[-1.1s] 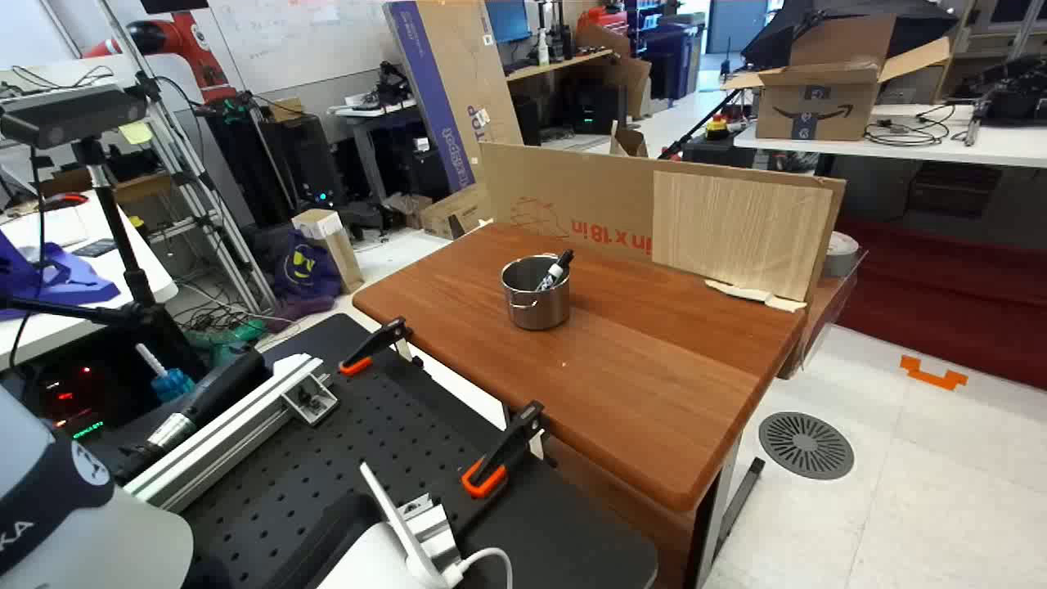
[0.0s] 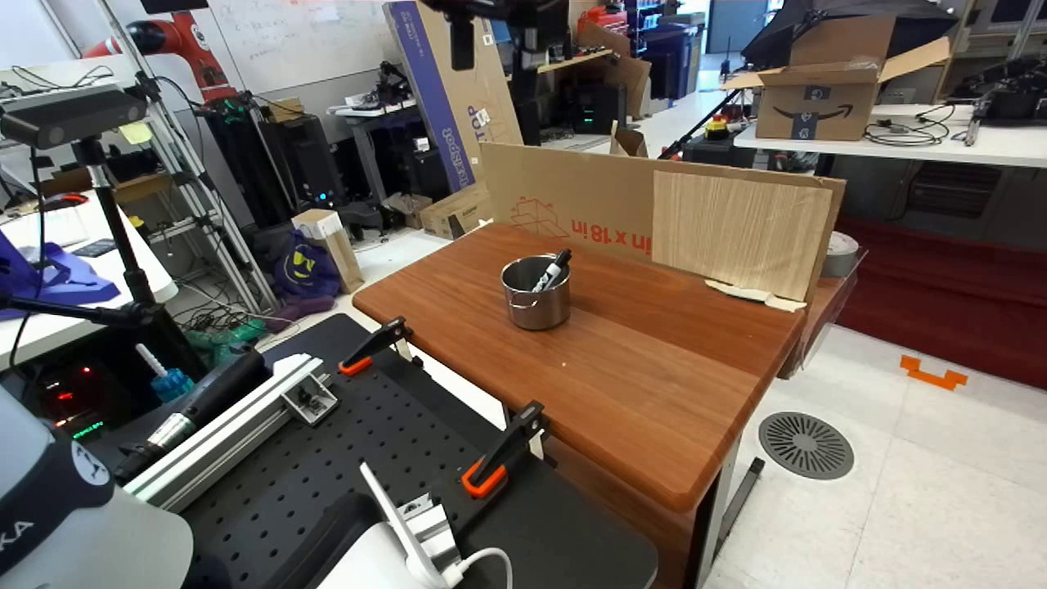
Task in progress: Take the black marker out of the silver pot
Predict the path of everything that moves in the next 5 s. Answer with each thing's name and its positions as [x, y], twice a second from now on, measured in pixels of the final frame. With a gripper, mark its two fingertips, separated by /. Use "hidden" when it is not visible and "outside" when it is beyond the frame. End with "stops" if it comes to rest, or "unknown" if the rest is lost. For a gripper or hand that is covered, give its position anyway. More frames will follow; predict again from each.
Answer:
black marker with white barrel: [545, 281] [545, 281] [545, 281] [545, 281] [545, 281] [546, 273] [549, 247] [552, 221] [529, 210] [494, 206] [487, 219]
gripper: [522, 98]/[466, 71] [552, 178]/[510, 151] [569, 231]/[533, 201] [566, 254]/[534, 225] [570, 263]/[541, 235] [567, 264]/[552, 250] [572, 257]/[566, 252] [589, 211]/[583, 205] [569, 170]/[564, 164] [524, 184]/[523, 178] [514, 205]/[513, 199]

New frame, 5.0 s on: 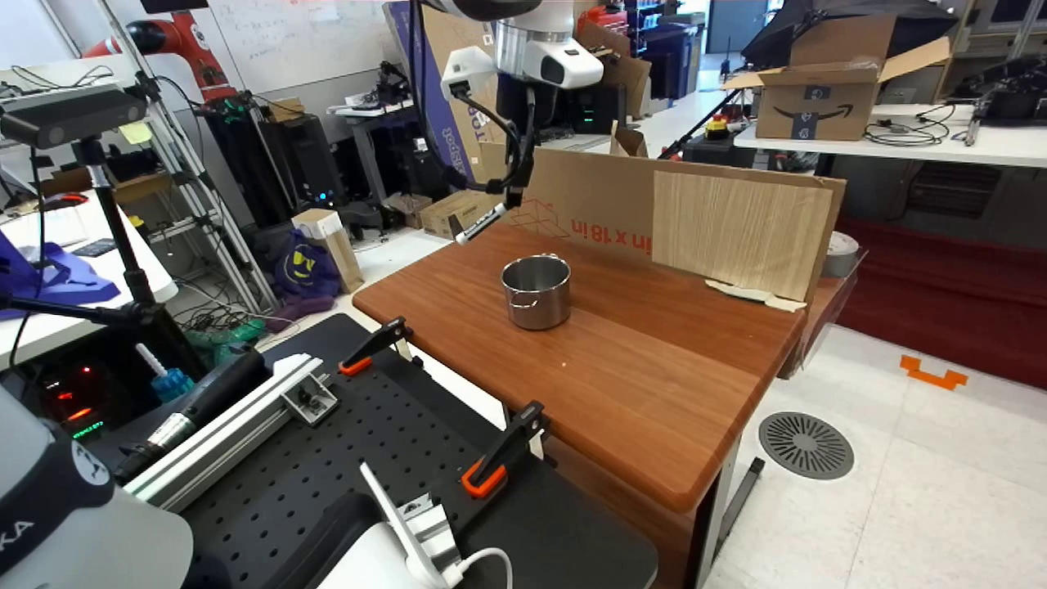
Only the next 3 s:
black marker with white barrel: [487, 219] [498, 237] [501, 252] [501, 261] stops
gripper: [514, 205]/[513, 199] [523, 225]/[523, 220] [527, 246]/[526, 241] [532, 260]/[531, 255] [535, 266]/[532, 250] [539, 246]/[534, 225] [525, 223]/[517, 202]

